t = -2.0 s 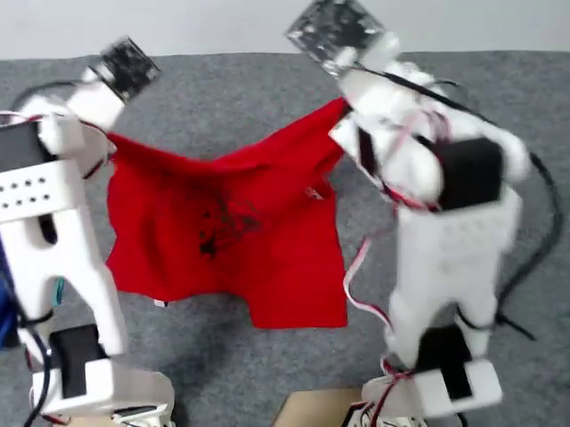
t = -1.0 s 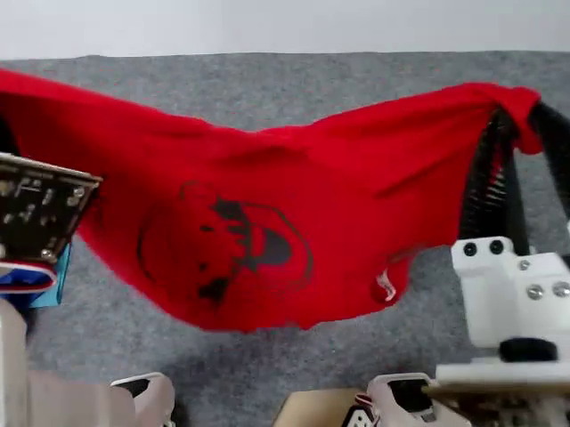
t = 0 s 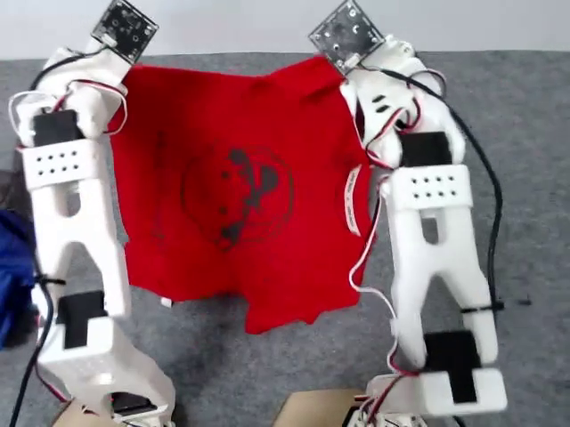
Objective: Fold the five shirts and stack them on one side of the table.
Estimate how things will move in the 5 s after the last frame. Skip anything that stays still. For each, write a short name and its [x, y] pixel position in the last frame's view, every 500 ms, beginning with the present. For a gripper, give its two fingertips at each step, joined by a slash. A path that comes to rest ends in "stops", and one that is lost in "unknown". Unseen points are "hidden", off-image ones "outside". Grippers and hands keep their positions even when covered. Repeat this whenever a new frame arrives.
red T-shirt: [241, 188] [239, 194] [237, 200] [235, 213] [235, 220] [237, 222] stops
left gripper: [118, 80]/[123, 74] [115, 101]/[120, 95] [113, 122]/[118, 117] [113, 158]/[119, 152] [119, 173]/[124, 168] [115, 179]/[127, 170] [105, 178]/[122, 166] [90, 167]/[108, 154] [68, 166]/[87, 155] [57, 171]/[76, 160] [55, 172]/[74, 161]
right gripper: [339, 81]/[346, 84] [331, 101]/[338, 104] [322, 121]/[329, 124] [315, 175]/[321, 178] [303, 225]/[309, 227] [291, 262]/[297, 264] [282, 278]/[295, 280] [290, 235]/[308, 234] [303, 192]/[321, 191] [309, 183]/[322, 182] [318, 179]/[324, 178]

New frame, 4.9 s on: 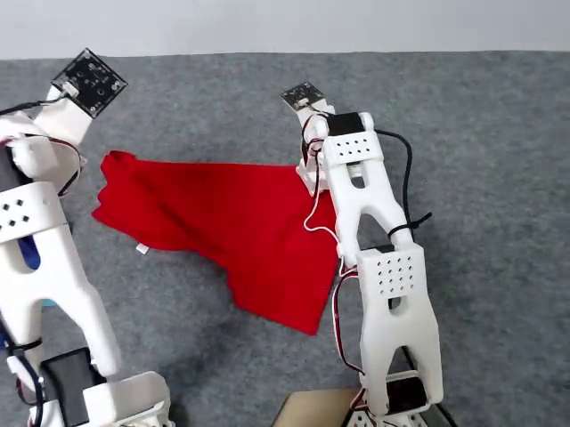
red T-shirt: [237, 226] [257, 219] [268, 214] [268, 214] [268, 214] [268, 214] [269, 215] [265, 216] [255, 218] stops
left gripper: [55, 172]/[74, 161] [55, 172]/[74, 161] [64, 180]/[82, 171] [81, 194]/[99, 187] [99, 208]/[119, 204] [115, 217]/[134, 213] [128, 223]/[140, 219] [129, 234]/[134, 231] [114, 244]/[119, 241] [98, 222]/[112, 217] [125, 182]/[139, 180]
right gripper: [313, 182]/[320, 181] [343, 169]/[349, 169] [344, 168]/[356, 168] [345, 163]/[361, 164] [360, 152]/[376, 153] [369, 146]/[385, 147] [369, 146]/[385, 147] [371, 145]/[387, 146] [375, 144]/[391, 145] [376, 144]/[392, 145] [347, 155]/[360, 155]

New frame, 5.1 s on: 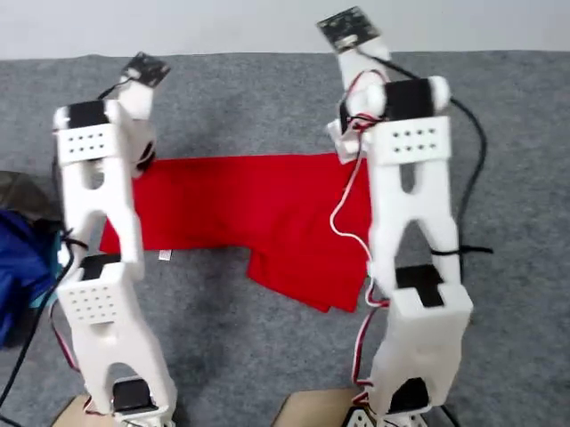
left gripper: [134, 173]/[148, 172] [169, 181]/[176, 181] [129, 185]/[136, 183] [101, 160]/[108, 158] [142, 181]/[150, 180] [129, 180]/[136, 179] [108, 174]/[115, 172] [132, 179]/[140, 178] [157, 184]/[164, 183] [164, 197]/[171, 196] [156, 216]/[163, 215]
right gripper: [338, 158]/[350, 158] [309, 172]/[316, 171] [311, 184]/[317, 183] [311, 184]/[317, 183] [311, 184]/[317, 183] [311, 184]/[318, 183] [311, 185]/[318, 184] [310, 190]/[316, 190] [308, 196]/[314, 195] stops

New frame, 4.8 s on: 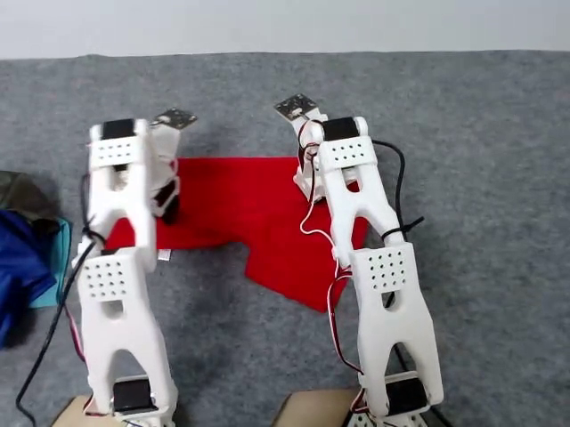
left gripper: [166, 216]/[173, 215] [141, 216]/[148, 214] [188, 201]/[195, 201] [176, 209]/[183, 208] [164, 216]/[172, 216] [150, 206]/[157, 204] [113, 181]/[120, 179] [89, 171]/[96, 168] [83, 174]/[91, 171] [78, 177]/[85, 175] [84, 172]/[92, 170]

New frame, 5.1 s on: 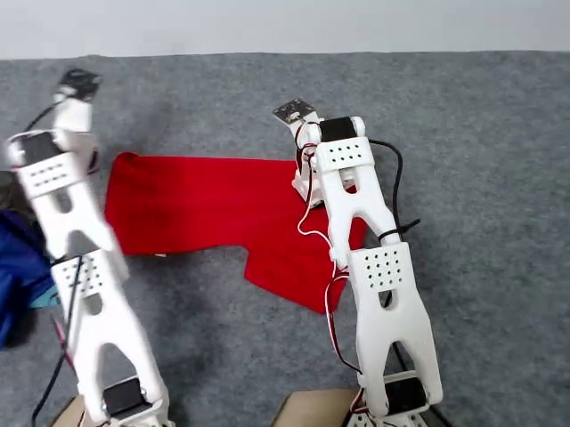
left gripper: [86, 170]/[94, 168] [127, 160]/[142, 160] [127, 165]/[149, 165] [129, 166]/[147, 165] [124, 168]/[132, 167] [85, 176]/[93, 173] [66, 174]/[75, 172] [116, 148]/[128, 147] [126, 163]/[135, 162] [106, 164]/[114, 163] [65, 156]/[74, 153]
right gripper: [307, 201]/[313, 200] [307, 201]/[313, 200] [307, 201]/[313, 200] [307, 201]/[313, 200] [306, 201]/[312, 201] [304, 202]/[310, 201] [304, 202]/[310, 201] [304, 202]/[310, 201] [304, 202]/[310, 201] [303, 195]/[309, 194] [301, 183]/[307, 182]

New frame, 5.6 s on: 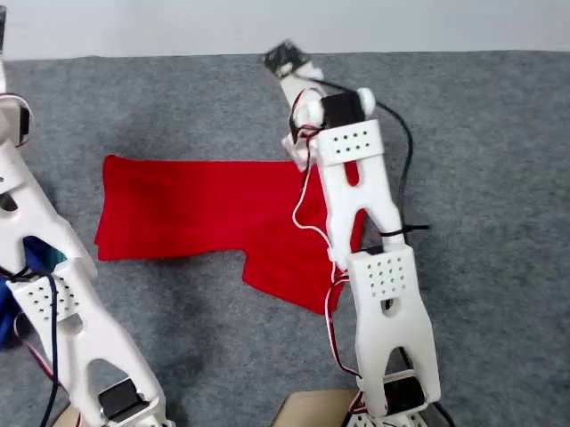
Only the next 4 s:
red T-shirt: [240, 222] [240, 222] [240, 222] [240, 222] [240, 222] [240, 222] [240, 219] [235, 210] [231, 205]
left gripper: [17, 146]/[26, 142] [77, 150]/[89, 148] [201, 201]/[211, 212] [292, 254]/[295, 280] [303, 272]/[304, 299] [305, 291]/[304, 304] [310, 276]/[310, 283] [305, 227]/[307, 234] [291, 198]/[296, 205]
right gripper: [298, 168]/[305, 167] [349, 147]/[356, 146] [448, 183]/[454, 186] [513, 240]/[516, 246] [509, 264]/[513, 270] stops

